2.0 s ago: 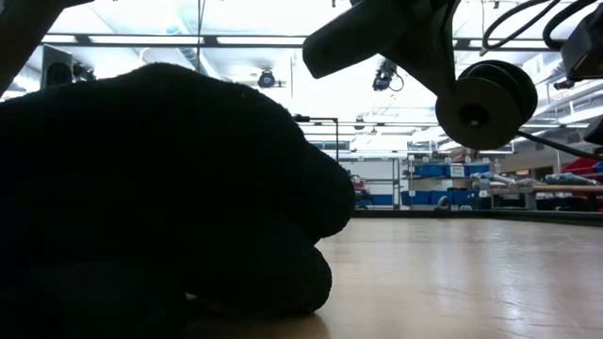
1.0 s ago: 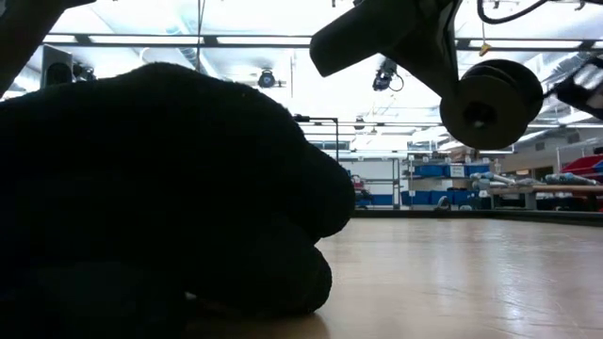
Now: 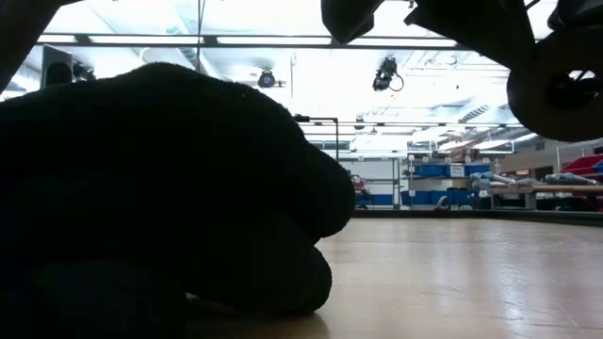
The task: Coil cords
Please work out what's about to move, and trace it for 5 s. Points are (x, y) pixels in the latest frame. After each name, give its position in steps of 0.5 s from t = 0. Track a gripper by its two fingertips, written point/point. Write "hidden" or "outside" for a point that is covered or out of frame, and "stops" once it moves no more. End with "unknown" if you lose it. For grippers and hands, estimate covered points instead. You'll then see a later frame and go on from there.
round cord spool: (565, 83) (597, 55) (593, 57) (591, 56) (596, 46) (599, 40) hidden hidden hidden hidden hidden
robot's left gripper: (530, 55)/(530, 55) (575, 24)/(575, 24) (590, 7)/(590, 7) (568, 16)/(568, 16) (552, 22)/(552, 22) (575, 13)/(575, 13) outside outside outside outside outside
robot's right gripper: outside outside (537, 79)/(525, 93) (538, 110)/(527, 120) (580, 133)/(567, 142) (584, 154)/(570, 157) (538, 172)/(529, 173) (494, 80)/(493, 80) (518, 58)/(506, 57) outside outside

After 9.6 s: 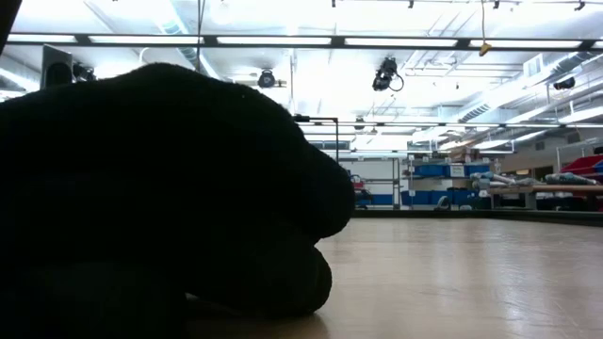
black cord: hidden hidden hidden hidden (429, 234) (423, 234) (416, 233) stops
robot's left gripper: outside outside outside outside (414, 24)/(414, 24) (446, 151)/(446, 151) (317, 156)/(317, 156) (294, 96)/(294, 96) (499, 38)/(499, 38) (430, 66)/(430, 66) outside
robot's right gripper: outside outside outside outside (469, 128)/(465, 130) (509, 157)/(503, 158) (474, 165)/(471, 164) (476, 181)/(475, 181) (439, 205)/(439, 204) (426, 142)/(426, 142) outside

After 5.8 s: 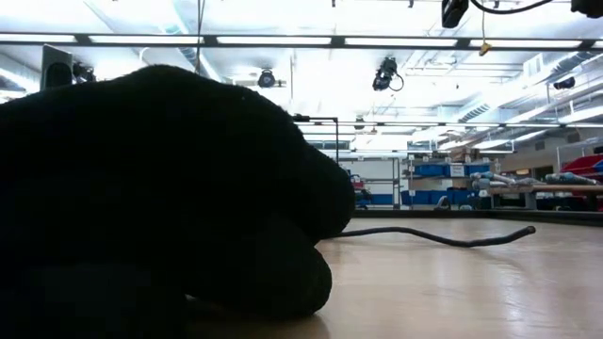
robot's right gripper: outside outside outside outside outside outside outside outside outside (470, 69)/(470, 70) (486, 22)/(485, 23)

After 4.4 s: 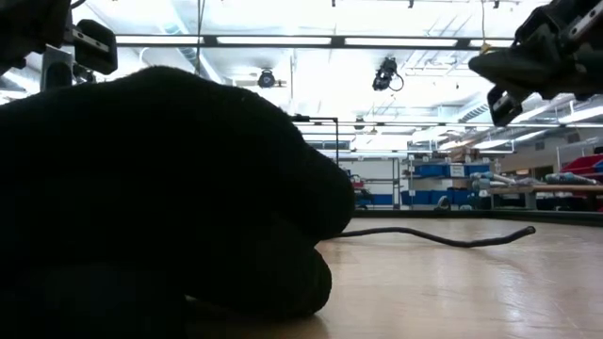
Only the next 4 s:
robot's right gripper: (469, 64)/(468, 65) (484, 29)/(483, 30) (489, 11)/(488, 12) stops

